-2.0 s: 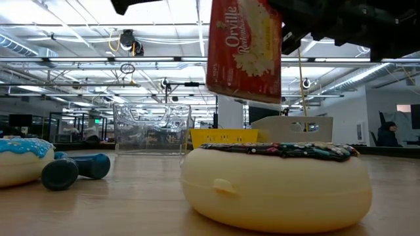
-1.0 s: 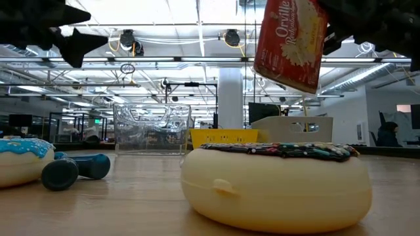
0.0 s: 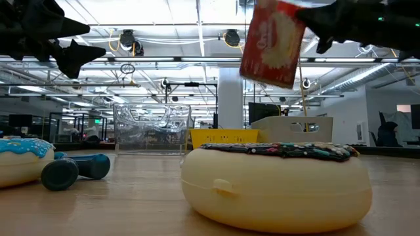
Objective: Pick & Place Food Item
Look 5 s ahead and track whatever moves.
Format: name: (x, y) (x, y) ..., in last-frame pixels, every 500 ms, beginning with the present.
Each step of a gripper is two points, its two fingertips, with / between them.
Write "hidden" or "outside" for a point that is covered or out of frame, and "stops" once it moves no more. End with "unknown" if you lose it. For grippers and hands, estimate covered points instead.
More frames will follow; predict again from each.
red popcorn bag: (273, 43) (277, 65) (288, 85) (293, 96) (296, 102) hidden hidden hidden hidden hidden hidden
robot's right gripper: (295, 12)/(295, 12) (287, 35)/(287, 35) (298, 52)/(298, 52) (303, 60)/(303, 60) (306, 71)/(306, 71) (306, 70)/(305, 72) (300, 70)/(301, 74) outside/(311, 15) outside outside/(399, 68) outside

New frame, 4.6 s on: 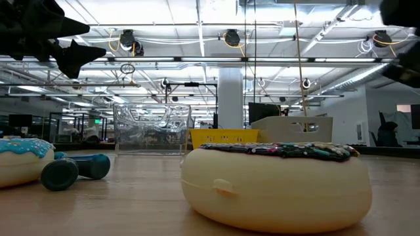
white frosted toy donut: hidden hidden hidden hidden hidden hidden (402, 45) (299, 57) (251, 75) (229, 78) (223, 91)
robot's left gripper: (105, 51)/(90, 30) (105, 51)/(90, 30) (105, 51)/(89, 30) (105, 51)/(90, 30) (105, 51)/(90, 30) (105, 51)/(90, 30) (105, 51)/(90, 30) (106, 39)/(92, 15) (109, 42)/(106, 22) (111, 47)/(107, 26) (117, 66)/(118, 55)
robot's right gripper: outside outside outside outside outside outside outside/(419, 63) (288, 56)/(288, 58) (250, 68)/(251, 69) (232, 65)/(233, 66) (222, 71)/(224, 72)

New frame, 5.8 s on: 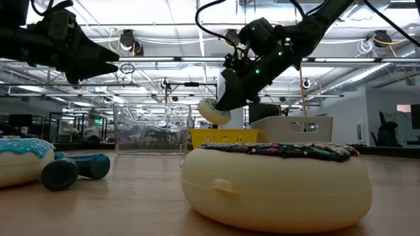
white frosted toy donut: (214, 111) (214, 111) (212, 112) (209, 136) (210, 141) (210, 141) (210, 138) (210, 139) (211, 140) (210, 133) (211, 133)
robot's right gripper: (223, 104)/(224, 105) (222, 104)/(224, 105) (222, 105)/(226, 106) (222, 106)/(228, 108) (219, 102)/(224, 104) (216, 121)/(220, 121) (211, 114)/(215, 115) (221, 123)/(224, 121) (222, 124)/(223, 123) (223, 119)/(223, 119) (224, 117)/(224, 117)

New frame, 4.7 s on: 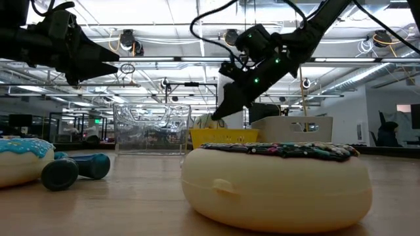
white frosted toy donut: (210, 128) (211, 136) (213, 142) hidden hidden hidden hidden hidden hidden hidden hidden
blue frosted toy donut: (10, 162) (10, 162) (10, 162) (10, 162) (11, 162) (11, 162) (11, 162) (22, 152) (76, 102) (127, 60) (166, 60)
robot's left gripper: (118, 69)/(119, 58) (118, 69)/(119, 58) (118, 69)/(119, 58) (118, 69)/(119, 58) (109, 65)/(98, 47) (32, 115)/outside (17, 142)/outside (20, 183)/outside outside (138, 53)/(138, 53) (162, 58)/(163, 59)
robot's right gripper: (220, 111)/(221, 111) (226, 119)/(226, 119) (225, 118)/(228, 118) (217, 90)/(219, 92) (217, 68)/(216, 73) (213, 59)/(212, 63) (210, 54)/(209, 57) (210, 51)/(209, 55) (212, 55)/(211, 59) (210, 51)/(209, 56) (191, 45)/(193, 55)

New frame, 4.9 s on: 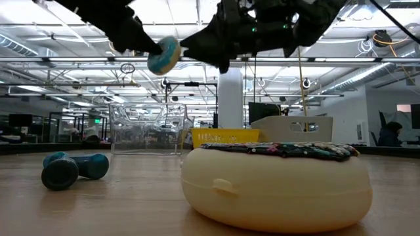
blue frosted toy donut: (164, 56) (175, 77) (178, 76) (184, 78) (201, 94) (217, 109) (214, 114) (210, 118) (207, 122) (214, 128) (215, 130)
robot's left gripper: (160, 51)/(161, 52) (172, 68)/(172, 70) (176, 65)/(176, 66) (178, 64)/(181, 67) (166, 27)/(171, 22) (155, 42)/(161, 35) (156, 45)/(162, 39) stops
robot's right gripper: (192, 42)/(193, 51) (192, 51)/(197, 65) (194, 58)/(197, 66) (196, 64)/(196, 64) (209, 78)/(210, 79) (226, 93)/(226, 93) (220, 102)/(220, 103) (219, 106)/(220, 109) (217, 102)/(219, 109) (222, 103)/(225, 106) (220, 54)/(220, 58)

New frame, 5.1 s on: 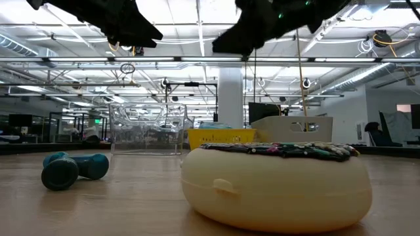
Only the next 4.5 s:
chocolate sprinkled toy donut: (276, 187) (276, 187) (276, 187) (276, 188) (275, 188) (260, 133) (237, 43) (228, 38) (230, 70) (232, 102)
robot's left gripper: (156, 46)/(162, 38) (160, 44)/(162, 29) stops
robot's right gripper: (220, 42)/(219, 48) (229, 2)/(223, 13) (239, 19)/(229, 35) (275, 90)/(248, 109) (295, 139)/(267, 149) (269, 126)/(263, 130) outside/(248, 4) (238, 36)/(238, 36) (247, 91)/(247, 91) (244, 94)/(244, 94)

